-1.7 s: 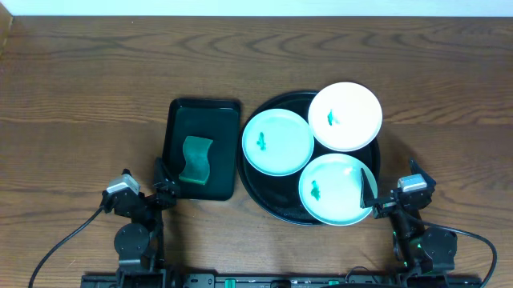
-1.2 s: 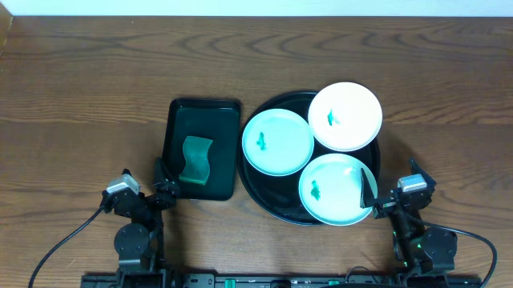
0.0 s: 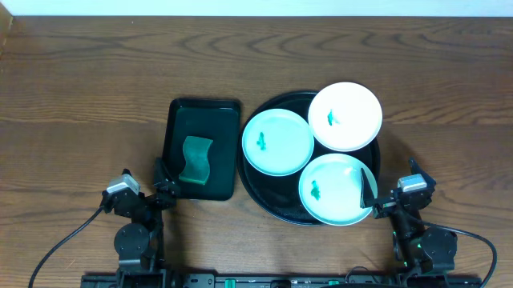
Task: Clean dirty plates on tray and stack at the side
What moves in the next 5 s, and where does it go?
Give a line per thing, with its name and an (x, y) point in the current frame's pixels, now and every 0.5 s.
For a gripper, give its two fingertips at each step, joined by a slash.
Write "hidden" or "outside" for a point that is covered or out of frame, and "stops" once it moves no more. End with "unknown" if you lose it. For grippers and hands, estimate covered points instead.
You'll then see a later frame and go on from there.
robot's left gripper: (127, 171)/(157, 160) (127, 171)/(157, 160) (127, 171)/(157, 160) (127, 171)/(157, 160) (127, 171)/(157, 160) (127, 171)/(157, 160) (132, 169)/(162, 160) (137, 167)/(167, 160) (123, 149)/(159, 143) (135, 138)/(170, 127) (145, 143)/(178, 130)
robot's right gripper: (362, 169)/(406, 160) (362, 169)/(406, 160) (362, 169)/(406, 160) (362, 169)/(406, 160) (362, 169)/(406, 160) (362, 169)/(406, 160) (362, 169)/(406, 160) (362, 170)/(405, 161) (379, 162)/(428, 154) (374, 141)/(420, 136) (354, 137)/(384, 135)

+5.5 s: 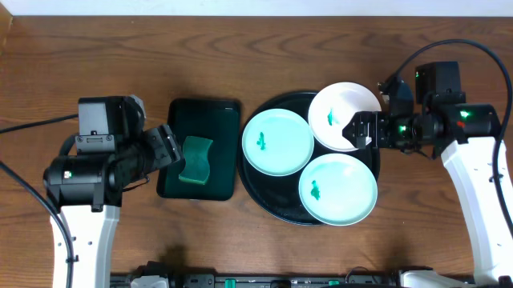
robot's left gripper: (147, 151)/(178, 139) (155, 155)/(178, 146) (159, 161)/(181, 153) (157, 161)/(179, 153) (157, 161)/(179, 153) (157, 161)/(179, 153) (157, 160)/(179, 152) (157, 160)/(179, 152) (158, 160)/(179, 152) (179, 153)/(197, 150) (185, 155)/(202, 152)
robot's right gripper: (344, 132)/(380, 135) (331, 135)/(342, 135) (318, 139)/(329, 139) (315, 139)/(321, 139) (312, 142)/(319, 141) (313, 144)/(318, 144) (310, 144)/(316, 144) stops

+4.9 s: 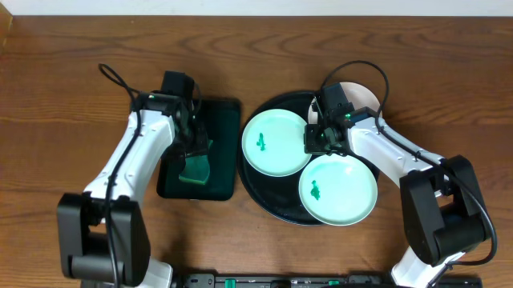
robot's left gripper: (184, 154)/(202, 151) (187, 158)/(204, 155) (188, 156)/(204, 153) (188, 155)/(204, 152) (188, 158)/(204, 156) (195, 160)/(196, 159) (190, 143)/(192, 143) (189, 139)/(191, 139) (192, 156)/(200, 155) (189, 156)/(200, 154) (190, 154)/(203, 151)

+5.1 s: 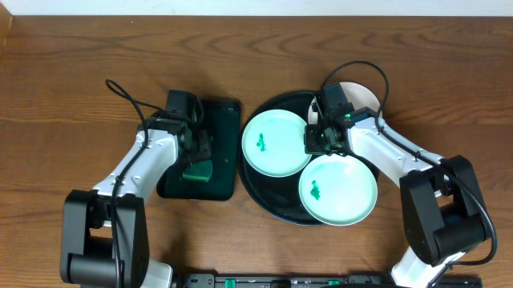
green sponge: (199, 159) (199, 159) (199, 159) (199, 159) (198, 159) (196, 155) (194, 146) stops
robot's left gripper: (190, 154)/(204, 151) (192, 157)/(203, 155) (192, 157)/(204, 154) (192, 158)/(205, 155) (196, 158)/(201, 157) (196, 153)/(197, 153) (191, 143)/(193, 143) (193, 143)/(194, 143) (193, 143)/(194, 143) (193, 143)/(194, 143) (188, 143)/(189, 142)

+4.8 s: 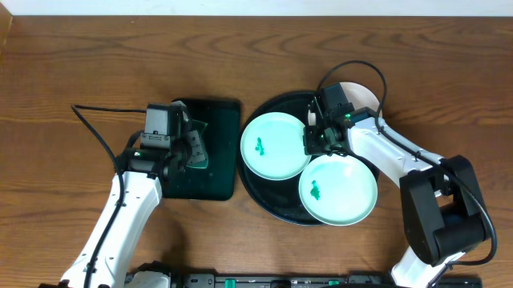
green sponge: (194, 146) (192, 147) (202, 143) (213, 139) (224, 136) (236, 139) (249, 142) (259, 145) (262, 147) (268, 148) (283, 148)
robot's left gripper: (192, 143)/(194, 142) (188, 145)/(190, 145) (187, 150)/(189, 149) (194, 140)/(196, 140) (232, 127)/(234, 127) (251, 132)/(252, 132) (257, 136)/(259, 135) (256, 142)/(258, 142) (260, 144)/(262, 144) (267, 146)/(269, 145) (289, 153)/(291, 153)

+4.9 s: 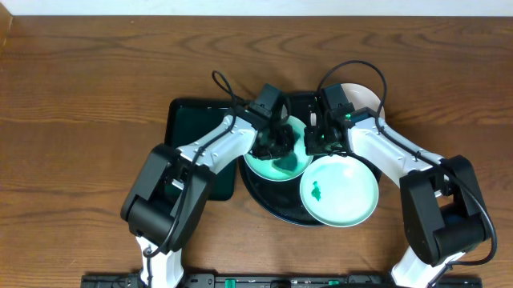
green sponge: (285, 150) (277, 139) (269, 148) (267, 151) (272, 151) (282, 148) (266, 142) (260, 147) (265, 151) (274, 151) (285, 149)
robot's left gripper: (289, 152)/(291, 152) (276, 135)/(278, 135) (263, 146)/(265, 146) (267, 150)/(268, 149) (273, 149)/(275, 149) (284, 149)/(286, 149) (262, 137)/(264, 136) (256, 144)/(258, 144) (263, 149)/(265, 149) (271, 148)/(272, 147) (288, 147)/(290, 146)

